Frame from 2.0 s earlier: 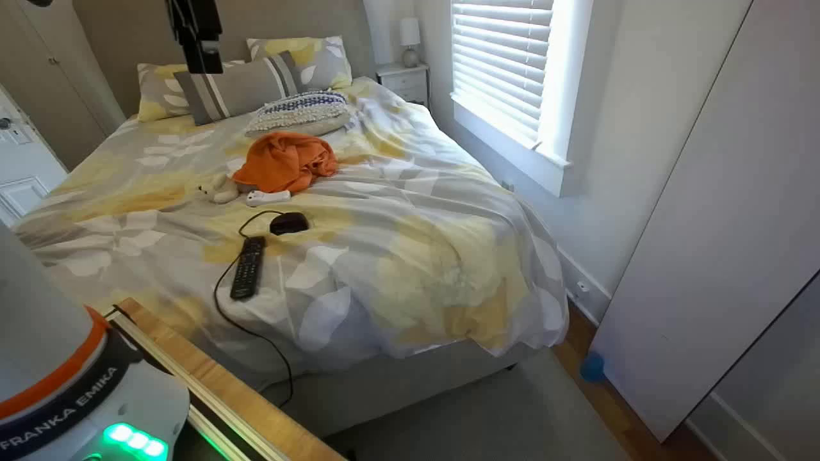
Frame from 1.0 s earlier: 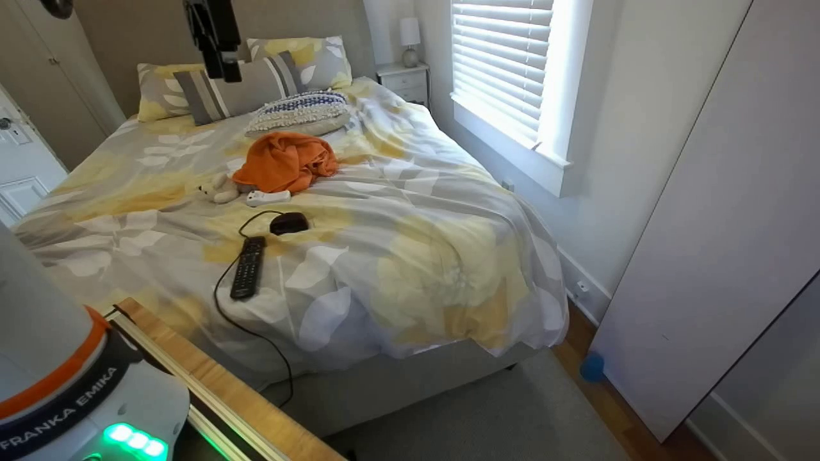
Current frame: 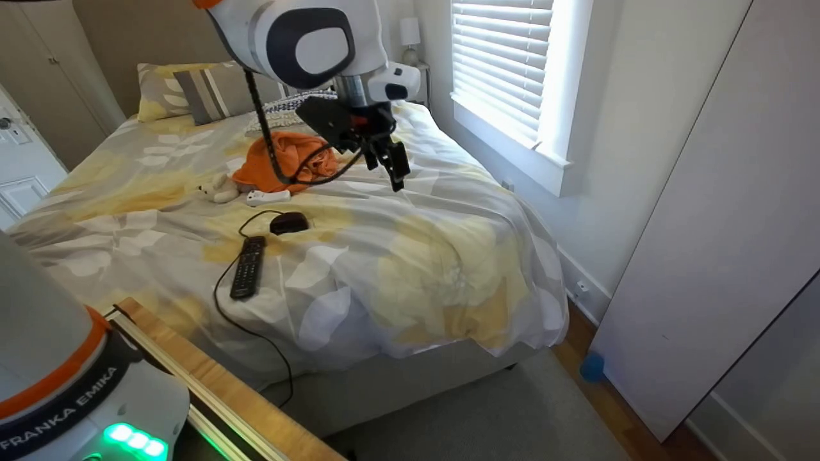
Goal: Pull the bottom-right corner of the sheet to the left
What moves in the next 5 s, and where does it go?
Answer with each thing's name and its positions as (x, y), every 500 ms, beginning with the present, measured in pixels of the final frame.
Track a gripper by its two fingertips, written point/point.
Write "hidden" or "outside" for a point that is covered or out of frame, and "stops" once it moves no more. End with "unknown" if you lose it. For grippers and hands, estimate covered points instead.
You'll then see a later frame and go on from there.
yellow and grey floral duvet: (311, 233) (311, 233) (311, 233) (311, 233) (311, 233) (311, 233) (311, 233) (311, 233) (308, 233) (298, 229) (280, 223)
gripper: (399, 189)/(374, 171) (410, 194)/(383, 176) (414, 190)/(389, 171) (438, 210)/(417, 187) (465, 233)/(447, 208) (481, 248)/(465, 223) (479, 245)/(473, 235) (477, 239)/(477, 238) (462, 229)/(461, 228) (419, 185)/(418, 184) (347, 153)/(346, 152)

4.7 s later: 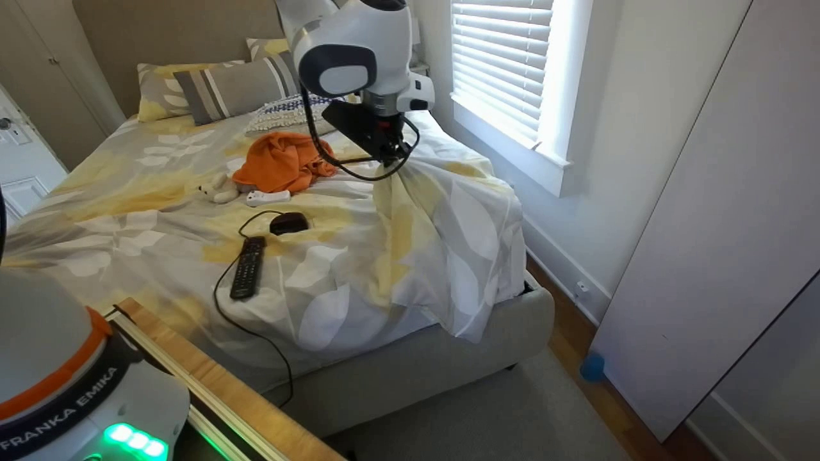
yellow and grey floral duvet: (293, 227) (268, 221) (262, 220) (252, 218) (223, 212) (210, 209) (202, 207) (191, 204) (180, 200) (175, 198) (172, 197)
gripper: (388, 166)/(387, 165) (334, 148)/(332, 147) (337, 151)/(336, 150) (298, 164)/(296, 164) (219, 152)/(218, 152) (166, 149)/(164, 149) (170, 149)/(168, 149) (98, 140)/(97, 141) (36, 140)/(35, 141) (20, 148)/(18, 149) (5, 147)/(4, 148)

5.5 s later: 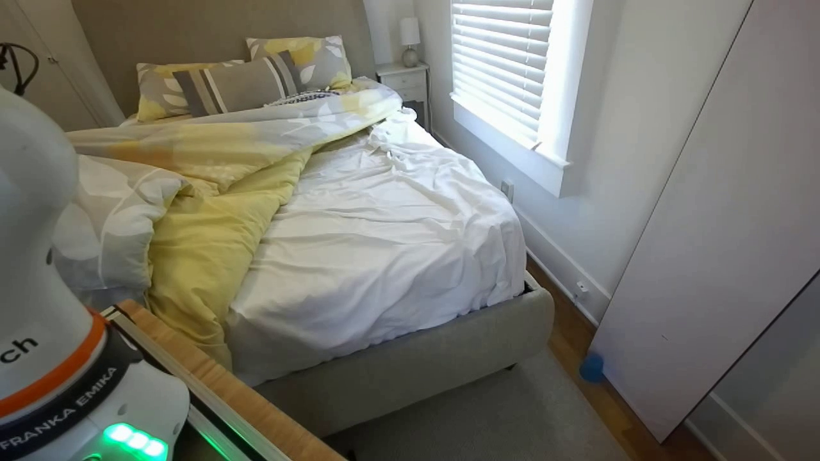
gripper: outside (4, 150)/(3, 150) outside outside outside outside outside (34, 145)/outside (57, 141)/(12, 154) (65, 138)/(22, 151) (168, 129)/(137, 139)

